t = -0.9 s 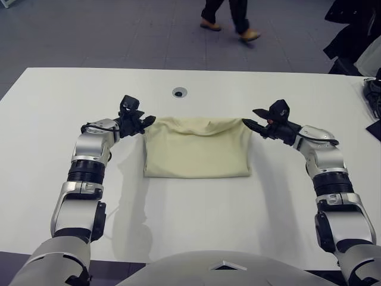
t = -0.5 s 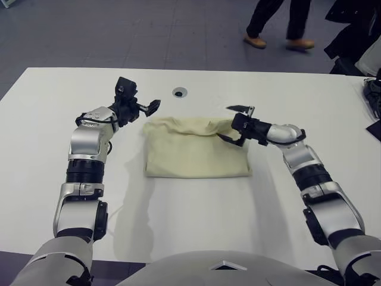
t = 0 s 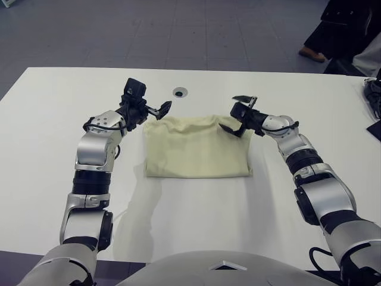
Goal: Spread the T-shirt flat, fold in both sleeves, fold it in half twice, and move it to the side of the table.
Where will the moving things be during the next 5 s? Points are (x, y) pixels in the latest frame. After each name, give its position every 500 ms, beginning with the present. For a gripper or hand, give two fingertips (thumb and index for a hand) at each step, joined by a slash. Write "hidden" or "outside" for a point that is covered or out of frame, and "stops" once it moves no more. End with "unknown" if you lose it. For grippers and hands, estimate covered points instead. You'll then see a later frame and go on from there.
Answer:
pale yellow T-shirt: (198, 148) (227, 139) (248, 164) (236, 173) (224, 176) (212, 178) (201, 180) stops
left gripper: (171, 101)/(140, 89) (168, 89)/(133, 78) (160, 94)/(121, 82) (173, 97)/(135, 83) (172, 127)/(149, 107) (171, 157)/(163, 131) (167, 181)/(171, 149) (153, 176)/(156, 143) (147, 201)/(155, 177) (155, 207)/(161, 195) (160, 203)/(161, 200)
right gripper: (218, 123)/(232, 98) (246, 125)/(255, 97) (259, 164)/(257, 134) (218, 172)/(228, 141) (234, 146)/(252, 118) (250, 121)/(277, 94) (262, 110)/(293, 83) (256, 151)/(275, 117) (251, 214)/(249, 188) (240, 223)/(236, 210) (239, 213)/(237, 210)

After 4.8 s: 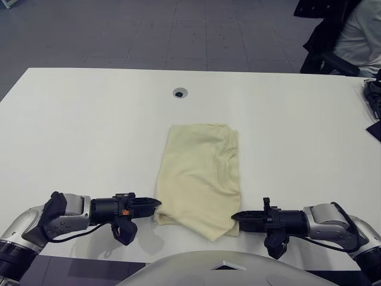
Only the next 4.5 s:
pale yellow T-shirt: (199, 181) (204, 179) (207, 176) (206, 163) (210, 165) (210, 165) (283, 159) (327, 156) stops
left gripper: (160, 205)/(161, 203) (160, 200)/(160, 197) (161, 186)/(160, 182) (165, 144)/(164, 142) (152, 120)/(141, 117) (157, 96)/(132, 97) (151, 96)/(122, 99) (148, 85)/(113, 89) (146, 65)/(107, 70) (143, 61)/(104, 66)
right gripper: (233, 220)/(231, 217) (248, 204)/(247, 200) (258, 182)/(258, 178) (249, 145)/(249, 141) (252, 127)/(262, 120) (205, 159)/(208, 132) (282, 153)/(308, 144) (308, 127)/(350, 127) (269, 93)/(310, 91) (252, 94)/(292, 91)
human hand: outside outside outside outside outside (364, 79)/(358, 85) (348, 75)/(342, 79) (338, 74)/(331, 76) (338, 74)/(329, 76) outside

